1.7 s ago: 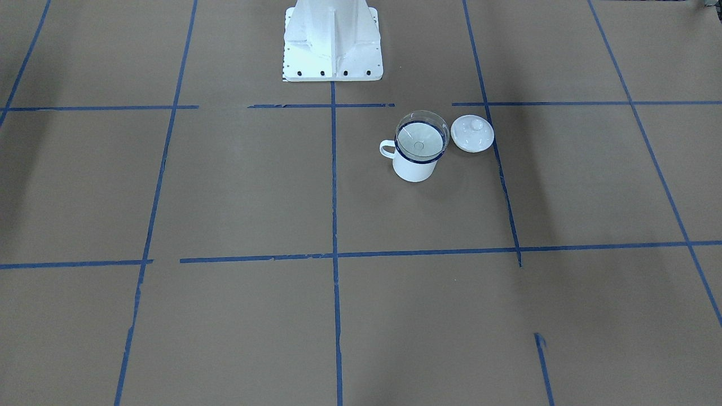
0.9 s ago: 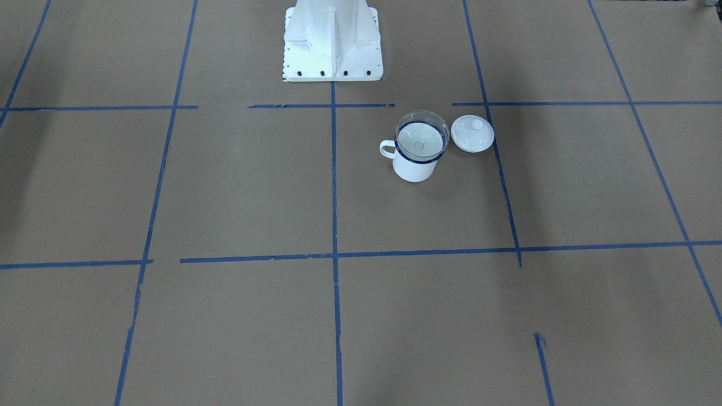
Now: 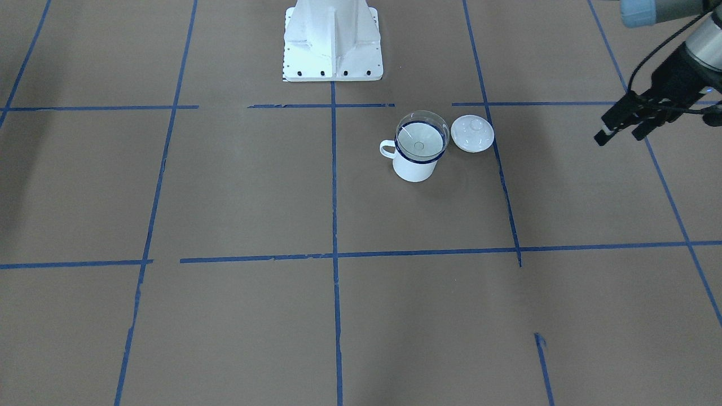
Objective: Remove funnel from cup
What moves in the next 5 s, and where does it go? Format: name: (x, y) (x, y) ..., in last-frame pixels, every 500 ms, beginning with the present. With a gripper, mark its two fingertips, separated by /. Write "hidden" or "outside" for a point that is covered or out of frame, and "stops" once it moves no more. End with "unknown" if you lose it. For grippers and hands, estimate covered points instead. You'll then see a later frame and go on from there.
robot's left gripper: (637, 138)/(602, 142) (512, 111)/(477, 120) (445, 104)/(407, 115) (429, 124)/(394, 135) (423, 133)/(390, 142) (418, 135)/(391, 143) (410, 139)/(391, 144) (404, 140)/(396, 142) (404, 140)/(396, 142) (400, 140)/(398, 141) (404, 130)/(402, 130)

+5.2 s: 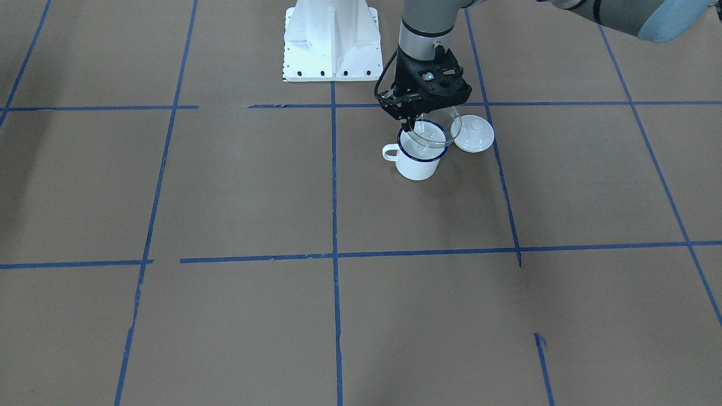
clear plastic funnel: (433, 125) (441, 178) (449, 231) (466, 275) (475, 306) (463, 299) (454, 291) (452, 280) (451, 269) (445, 265) (438, 264)
robot's left gripper: (409, 130)/(407, 130) (420, 157)/(418, 158) (429, 226)/(427, 226) (466, 294)/(465, 294) (473, 303)/(472, 304) (455, 293)/(454, 294) (452, 289)/(451, 290) (455, 281)/(446, 284) (462, 240)/(445, 246) (479, 186)/(456, 201) (502, 153)/(476, 171)

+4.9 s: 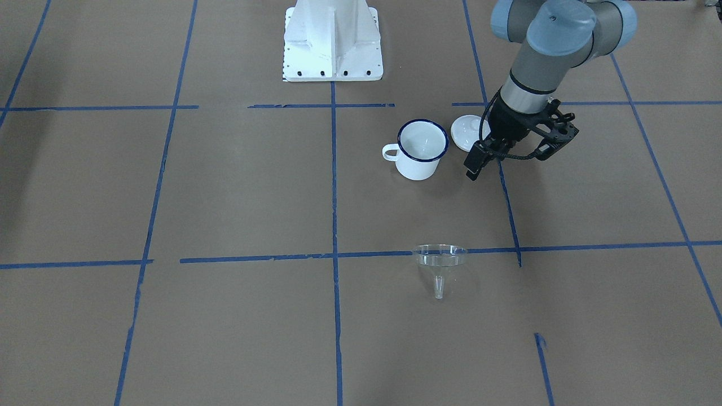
white round lid: (473, 133) (473, 133) (473, 133) (473, 133) (473, 133) (473, 133) (474, 131) (478, 121) (482, 112) (465, 119) (447, 127)
robot's left gripper: (497, 159)/(471, 177) (503, 133)/(477, 150) (491, 118)/(466, 134) (484, 113)/(461, 128) (486, 121)/(465, 134) (487, 123)/(466, 135) (485, 123)/(466, 134) (479, 121)/(469, 127) (494, 97)/(484, 103) (488, 91)/(477, 98) (452, 113)/(441, 121)

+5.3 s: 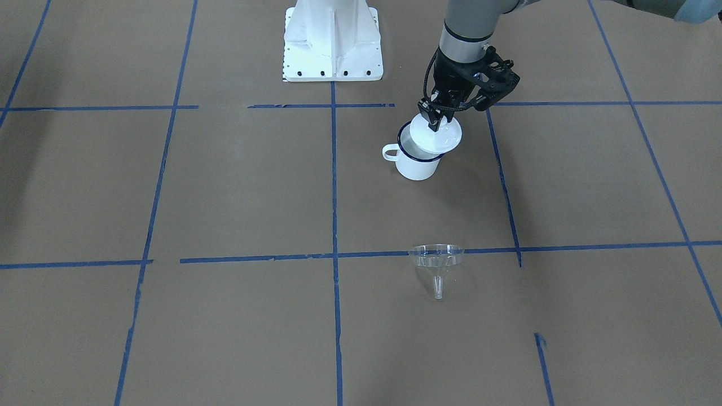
robot's left gripper: (445, 121)/(434, 129) (439, 126)/(427, 133) (435, 124)/(424, 132) (434, 122)/(422, 130) (433, 123)/(422, 130) (433, 124)/(422, 131) (433, 126)/(421, 133) (432, 127)/(421, 134) (441, 119)/(414, 136) (494, 133)/(457, 146) (666, 145)/(619, 150)

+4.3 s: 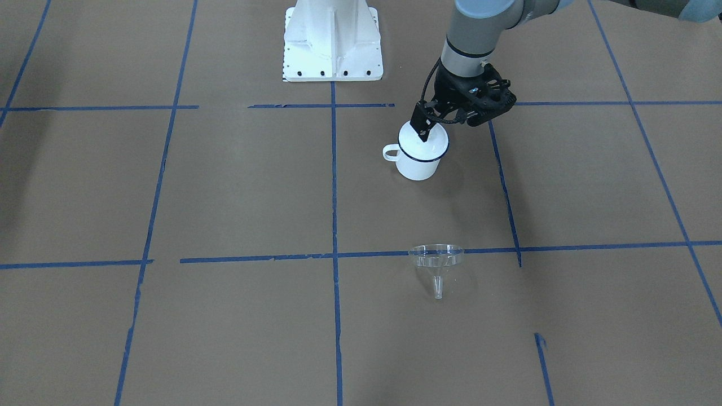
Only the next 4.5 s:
robot's left gripper: (459, 123)/(425, 139) (591, 145)/(548, 154) outside outside outside outside outside outside outside outside

